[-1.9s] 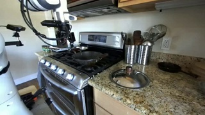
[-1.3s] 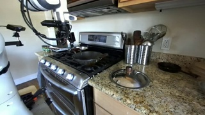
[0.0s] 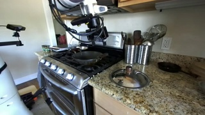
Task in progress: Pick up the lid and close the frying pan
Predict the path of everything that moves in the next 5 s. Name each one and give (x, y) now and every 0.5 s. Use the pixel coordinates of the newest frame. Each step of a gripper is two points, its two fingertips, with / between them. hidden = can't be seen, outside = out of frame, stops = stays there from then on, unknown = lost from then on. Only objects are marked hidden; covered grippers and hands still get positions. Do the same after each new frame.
gripper: (105, 45)/(95, 45) (105, 46)/(95, 46) (114, 43)/(102, 43) (123, 49)/(110, 48) (133, 58)/(119, 57) (138, 66)/(124, 64) (138, 67)/(125, 65) (134, 69)/(122, 67) (136, 70)/(124, 68) (134, 71)/(125, 70) (132, 72)/(126, 71)

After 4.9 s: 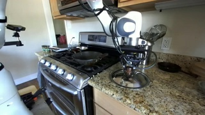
steel lid with wooden knob: (130, 78) (131, 72) (130, 59) (127, 46) (116, 43) (104, 46) (95, 50) (91, 52) (89, 54) stops
gripper: (132, 72)/(126, 71) (132, 68)/(126, 67) (133, 53)/(126, 53) (130, 38)/(123, 39) (118, 36)/(112, 37) (106, 40)/(101, 41) (97, 44)/(92, 44) (93, 47)/(88, 47) (91, 50)/(86, 50) stops

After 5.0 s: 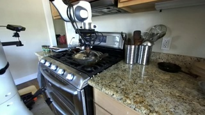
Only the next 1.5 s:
gripper: (91, 50)/(86, 50) (90, 51)/(84, 51) (92, 49)/(82, 49) (93, 41)/(83, 42)

